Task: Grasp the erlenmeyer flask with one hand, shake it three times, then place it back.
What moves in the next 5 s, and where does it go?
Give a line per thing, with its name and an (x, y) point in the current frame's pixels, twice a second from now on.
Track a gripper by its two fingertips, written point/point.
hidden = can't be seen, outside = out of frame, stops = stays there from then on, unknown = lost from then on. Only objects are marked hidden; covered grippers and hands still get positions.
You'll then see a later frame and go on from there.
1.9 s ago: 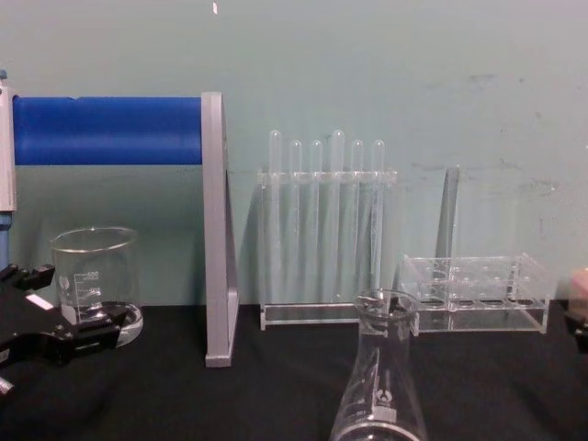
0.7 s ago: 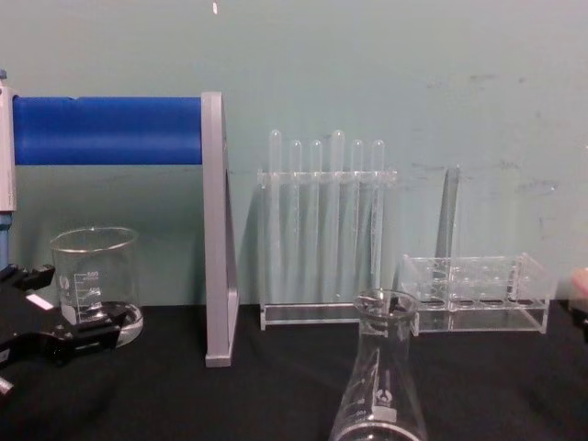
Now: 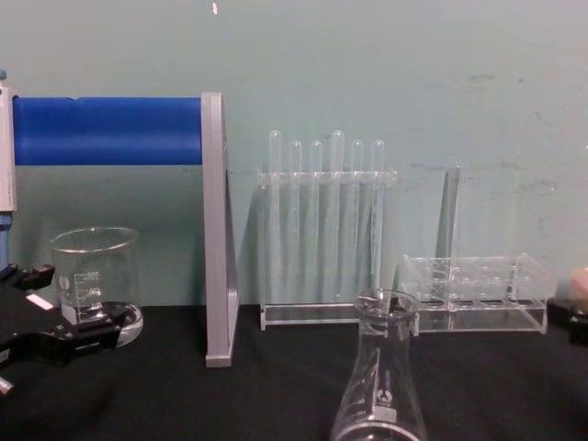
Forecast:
robot's right gripper: (556, 306)/outside (528, 325)/(575, 274) (485, 344)/(525, 288) (432, 364)/(468, 306) (390, 361)/(427, 310) (360, 362)/(398, 313) (349, 361)/(388, 312) (349, 364)/(388, 314) (350, 363)/(388, 313) (351, 359)/(385, 316) (359, 348)/(377, 325)

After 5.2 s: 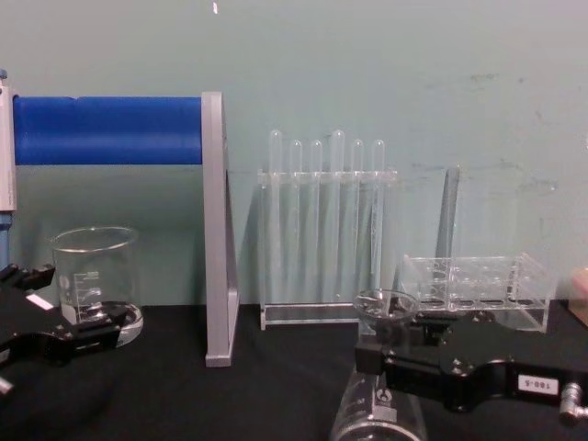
glass erlenmeyer flask: (380, 390) (381, 383) (413, 300) (476, 277) (451, 281) (404, 292) (357, 303) (397, 290) (541, 280) (491, 284) (405, 291)
robot's right gripper: (359, 348)/(377, 325) (362, 337)/(381, 317) (402, 235)/(429, 226) (465, 208)/(498, 203) (505, 218)/(540, 214) (466, 224)/(500, 218) (344, 240)/(376, 230) (376, 230)/(408, 221) (540, 220)/(576, 215) (514, 222)/(550, 216) (370, 232)/(402, 222)

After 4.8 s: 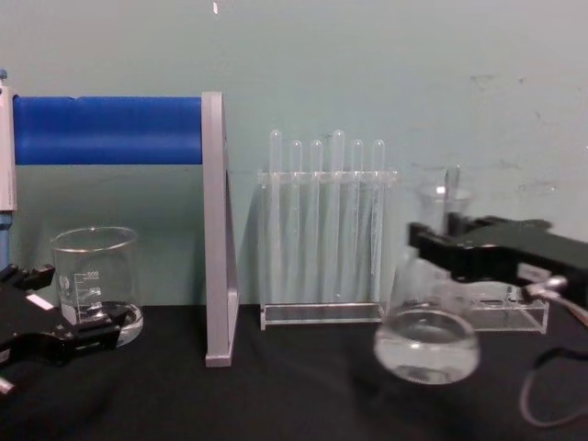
glass erlenmeyer flask: (433, 289) (363, 294) (479, 277) (551, 282) (480, 291) (375, 307) (426, 300) (516, 286) (545, 279) (465, 288) (395, 302)
robot's right gripper: (420, 229)/(452, 220) (342, 234)/(374, 223) (457, 219)/(491, 211) (553, 225)/outside (477, 231)/(511, 222) (346, 247)/(376, 234) (355, 236)/(385, 224) (502, 218)/(537, 211) (556, 222)/outside (432, 230)/(464, 221) (369, 242)/(400, 231)

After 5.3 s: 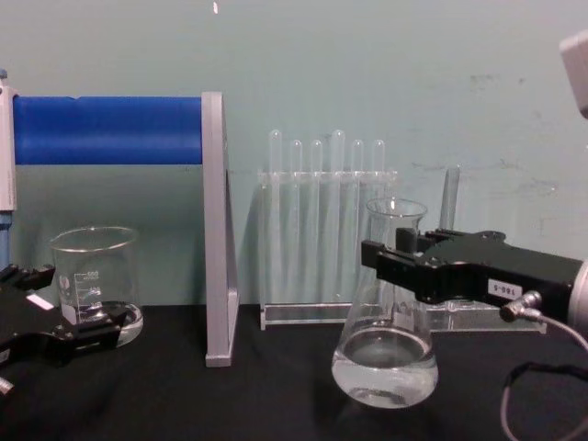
glass erlenmeyer flask: (389, 307) (388, 330) (387, 358) (383, 375) (380, 384) (378, 391) (378, 394) stops
robot's right gripper: (369, 247)/(398, 235) (364, 269)/(389, 253) (367, 307)/(388, 287) (360, 328)/(378, 305) (359, 340)/(376, 316) (358, 350)/(375, 326) (356, 354)/(373, 331) (355, 356)/(372, 333) stops

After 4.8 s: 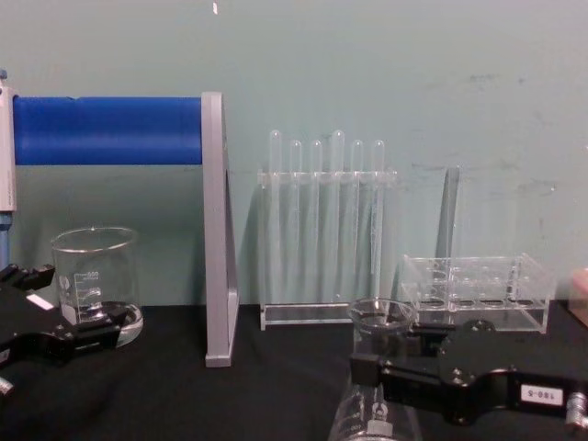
robot's right gripper: (354, 360)/(372, 336) (354, 360)/(372, 337) (346, 371)/(378, 329) (344, 376)/(383, 325) (355, 387)/(392, 333) (419, 392)/(456, 336) (513, 292)/(576, 265) (526, 305)/outside (516, 326)/(584, 309) stops

